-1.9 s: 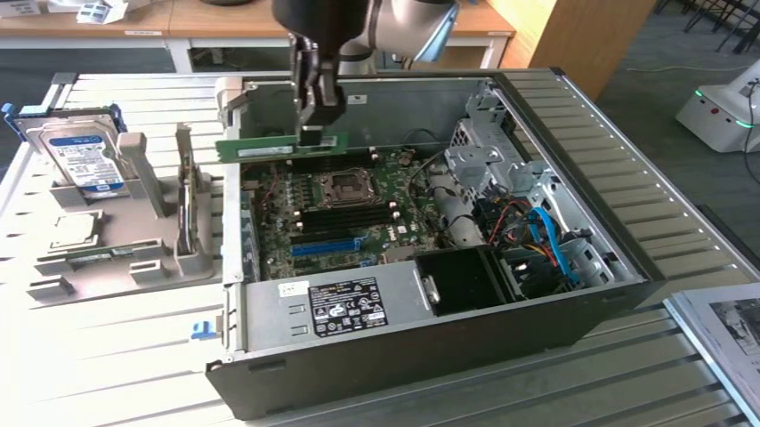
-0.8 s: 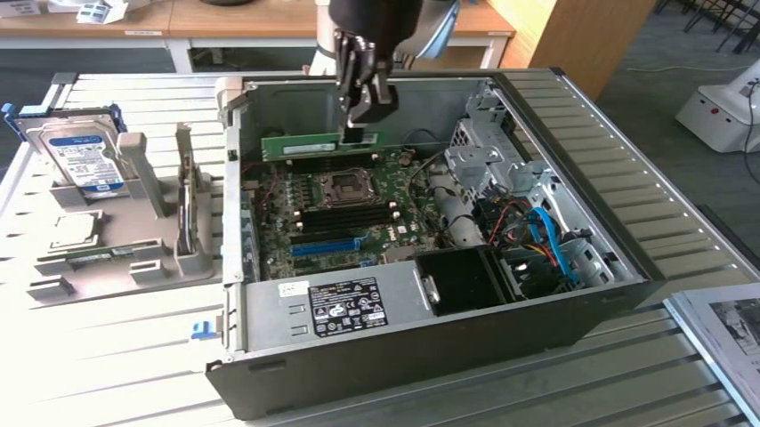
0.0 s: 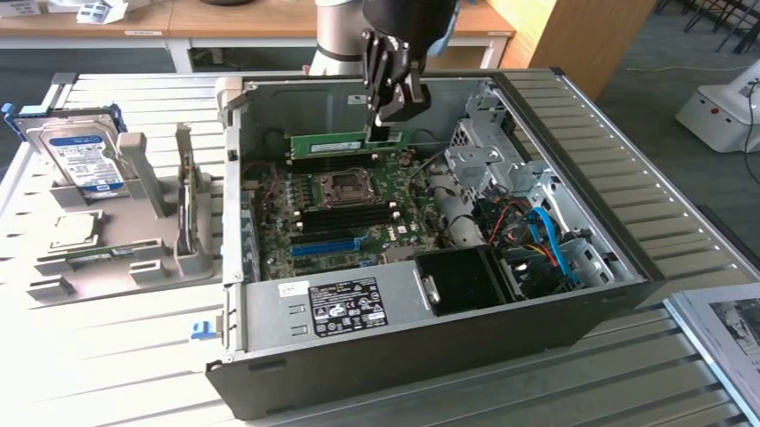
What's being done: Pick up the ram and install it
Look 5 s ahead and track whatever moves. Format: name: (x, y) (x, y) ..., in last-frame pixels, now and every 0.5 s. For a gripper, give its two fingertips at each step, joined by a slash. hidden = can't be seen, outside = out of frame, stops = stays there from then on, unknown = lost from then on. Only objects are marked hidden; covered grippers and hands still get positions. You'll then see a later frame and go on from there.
green RAM stick: (349, 144) (355, 144) (360, 144) (361, 144) (363, 144) (364, 144) (364, 145) (363, 141) (362, 136) (361, 131) (359, 126)
black robot gripper: (379, 141)/(378, 136) (384, 141)/(383, 136) (390, 141)/(388, 136) (391, 141)/(389, 136) (392, 141)/(391, 136) (393, 141)/(392, 136) (394, 141)/(393, 136) (392, 137)/(391, 133) (390, 133)/(389, 128) (388, 128)/(387, 123) (386, 123)/(384, 118)

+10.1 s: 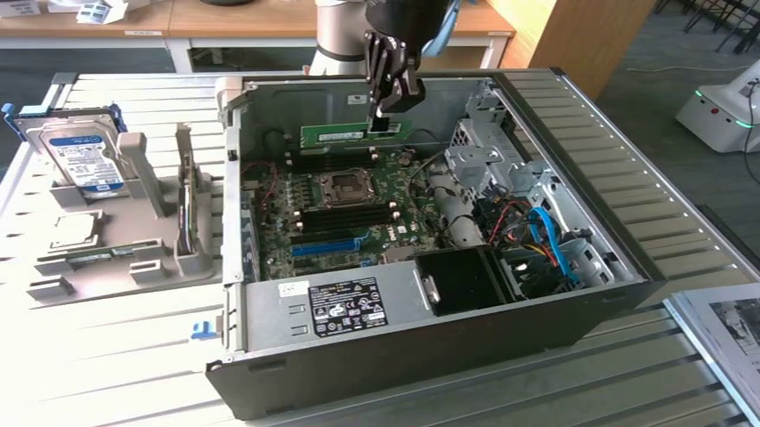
green RAM stick: (355, 135) (355, 135) (355, 136) (355, 138) (354, 140) (354, 142) (354, 144) (353, 147) (353, 149) stops
black robot gripper: (380, 132)/(379, 127) (380, 132)/(379, 127) (380, 133)/(379, 128) (380, 135)/(378, 130) (379, 137)/(378, 132) (379, 139)/(378, 135) (378, 142)/(377, 137) (377, 144)/(376, 140) (376, 147)/(375, 142) stops

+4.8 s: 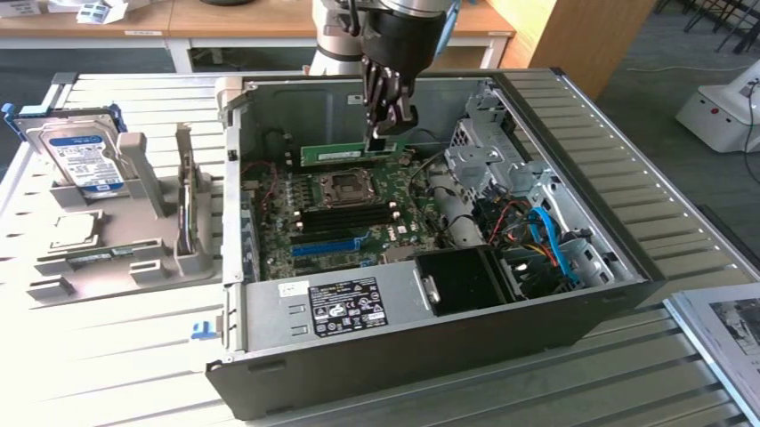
green RAM stick: (353, 154) (352, 156) (352, 158) (351, 160) (351, 163) (350, 165) (350, 168) (350, 170) (350, 173) stops
black robot gripper: (376, 152)/(375, 147) (376, 154)/(375, 149) (375, 156)/(374, 151) (375, 158)/(374, 153) (375, 160)/(373, 156) (374, 163)/(373, 158) (374, 165)/(373, 161) (374, 168)/(373, 163) (373, 170)/(372, 165) stops

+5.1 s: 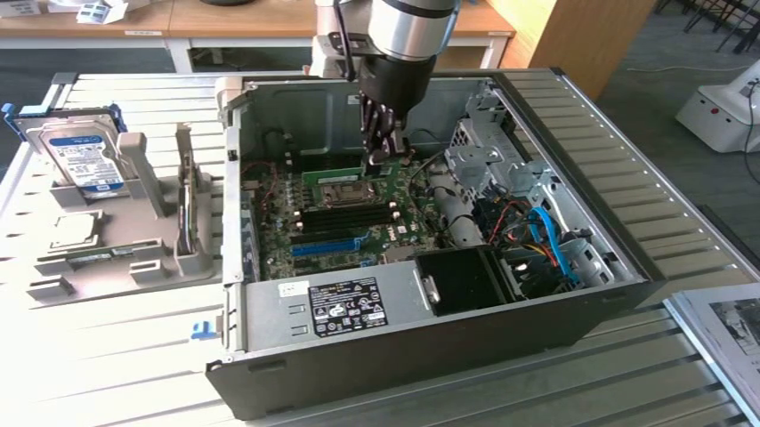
green RAM stick: (350, 178) (350, 180) (350, 182) (350, 184) (350, 186) (350, 188) (349, 189) (349, 191) stops
black robot gripper: (373, 176)/(372, 171) (373, 177)/(372, 173) (372, 179)/(371, 175) (372, 181)/(370, 177) (372, 183)/(370, 179) (371, 186)/(370, 181) (371, 188)/(369, 183) (370, 190)/(369, 185) stops

